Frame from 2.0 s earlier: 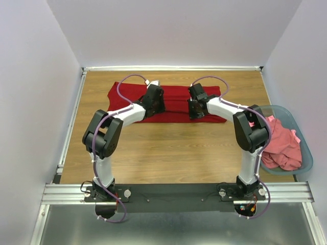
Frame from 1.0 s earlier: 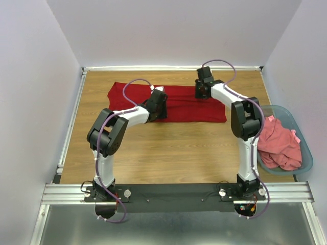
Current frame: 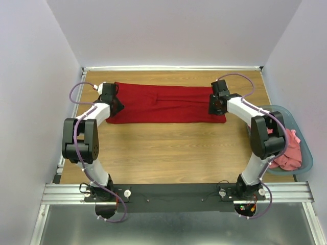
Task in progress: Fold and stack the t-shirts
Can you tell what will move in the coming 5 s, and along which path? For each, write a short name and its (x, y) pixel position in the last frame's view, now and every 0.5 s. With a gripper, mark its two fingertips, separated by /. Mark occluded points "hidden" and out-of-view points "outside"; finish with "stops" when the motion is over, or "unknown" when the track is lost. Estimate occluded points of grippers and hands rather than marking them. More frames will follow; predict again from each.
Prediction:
dark red t-shirt: (166, 104) (159, 106) (158, 106) (156, 106) (155, 114) (150, 128) (149, 128) (150, 132) (151, 130) (151, 124) (152, 121)
robot's left gripper: (117, 110)/(120, 108) (103, 118)/(106, 115) (113, 111)/(124, 104) (119, 111)/(130, 105) (117, 98)/(128, 94) (117, 87)/(129, 85) (115, 66)/(130, 63) (139, 95)/(149, 94) (142, 101)/(150, 100) (147, 90)/(157, 89) (144, 84)/(158, 83)
robot's right gripper: (211, 113)/(215, 114) (215, 119)/(219, 120) (206, 113)/(210, 113) (203, 125)/(208, 125) (178, 159)/(182, 157) (149, 184)/(153, 180) (157, 163)/(166, 154) (179, 157)/(185, 153) (180, 158)/(187, 154) (175, 158)/(182, 155) (169, 146)/(178, 143)

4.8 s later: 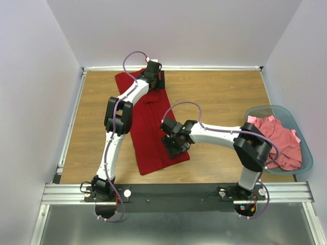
robot's left gripper: (148, 87)/(160, 86) (141, 82)/(149, 80) (152, 114)/(155, 114) (153, 114)/(156, 114) (153, 115)/(153, 115) (151, 113)/(151, 113) (146, 120)/(154, 118) (147, 147)/(149, 146) (149, 156)/(151, 156) (137, 137)/(142, 135) (141, 97)/(145, 95)
robot's right gripper: (170, 157)/(179, 153) (179, 134)/(189, 132) (190, 134)/(200, 133) (191, 135)/(201, 135) (191, 136)/(201, 135) (191, 137)/(201, 136) (186, 138)/(195, 137) (180, 149)/(184, 148) (180, 160)/(184, 159) (177, 144)/(183, 143) (175, 140)/(188, 137)

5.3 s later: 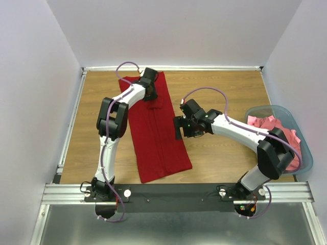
dark red t-shirt: (155, 127) (159, 125) (159, 125) (159, 125) (159, 125) (159, 125) (159, 125) (167, 121) (176, 118) stops
robot's left gripper: (149, 99)/(154, 98) (162, 95)/(170, 93) (135, 109)/(148, 105) (140, 165)/(152, 164) (141, 167)/(151, 165) (144, 135)/(152, 132) (144, 136)/(152, 134) (150, 132)/(158, 130) (161, 132)/(169, 130) (151, 119)/(164, 116) (145, 162)/(155, 162)
robot's right gripper: (176, 138)/(190, 135) (180, 136)/(194, 135) (179, 153)/(190, 152) (188, 161)/(195, 161) (189, 161)/(197, 161) (176, 117)/(183, 116) (159, 95)/(165, 94) (164, 96)/(169, 96) (179, 91)/(185, 92) (186, 92)/(195, 92) (201, 150)/(209, 150)

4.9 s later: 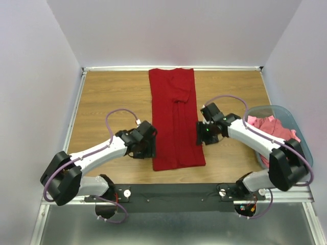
dark red t-shirt: (176, 119) (176, 119) (176, 119) (176, 119) (176, 119) (176, 126) (175, 111) stops
robot's left gripper: (144, 157)/(155, 156) (150, 168)/(157, 168) (153, 168)/(159, 168) (154, 168)/(159, 168) (156, 168)/(156, 168) (155, 173)/(155, 173) (153, 126)/(153, 126) (151, 119)/(151, 119) (152, 117)/(152, 117) (147, 118)/(154, 117) (161, 113)/(162, 113)
robot's right gripper: (197, 144)/(205, 144) (201, 159)/(208, 159) (203, 162)/(209, 162) (202, 162)/(208, 163) (202, 163)/(202, 163) (208, 167)/(208, 167) (203, 122)/(203, 122) (200, 116)/(200, 116) (199, 114)/(199, 114) (197, 114)/(200, 114) (190, 115)/(193, 115)

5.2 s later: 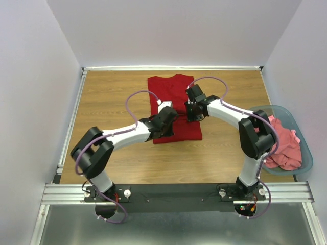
robot's left gripper: (170, 131)/(170, 131) (172, 137)/(172, 137) (170, 139)/(170, 139) (160, 131)/(165, 131) (157, 145)/(157, 145) (156, 145)/(156, 145) (154, 133)/(154, 133) (151, 117)/(151, 117) (150, 117)/(150, 117) (145, 129)/(160, 127) (147, 147)/(159, 146)
robot's right gripper: (188, 121)/(189, 121) (184, 117)/(185, 117) (183, 97)/(188, 97) (185, 120)/(186, 120) (182, 141)/(182, 141) (188, 146)/(188, 146) (192, 129)/(192, 129) (194, 117)/(194, 117) (199, 115)/(199, 115) (193, 128)/(203, 129) (198, 142)/(206, 142)

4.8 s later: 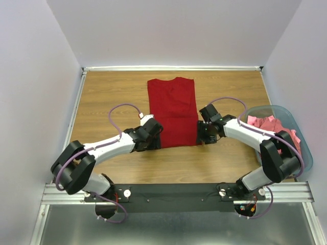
dark red t-shirt: (174, 113) (174, 113) (173, 113) (173, 113) (173, 113) (175, 130) (174, 133) (173, 132) (173, 130) (173, 128) (172, 125)
robot's left gripper: (146, 146)/(158, 146) (147, 147)/(159, 147) (148, 146)/(159, 146) (151, 144)/(157, 144) (156, 144)/(156, 144) (155, 160)/(155, 160) (150, 153)/(150, 153) (149, 142)/(149, 142) (147, 131)/(147, 131) (147, 125)/(147, 125) (147, 122)/(147, 122)
robot's right gripper: (197, 142)/(205, 143) (198, 142)/(206, 143) (198, 144)/(198, 144) (198, 143)/(198, 143) (197, 143)/(197, 143) (207, 156)/(207, 156) (206, 142)/(206, 142) (202, 131)/(202, 131) (198, 117)/(198, 117) (195, 111)/(195, 111) (195, 112)/(195, 112)

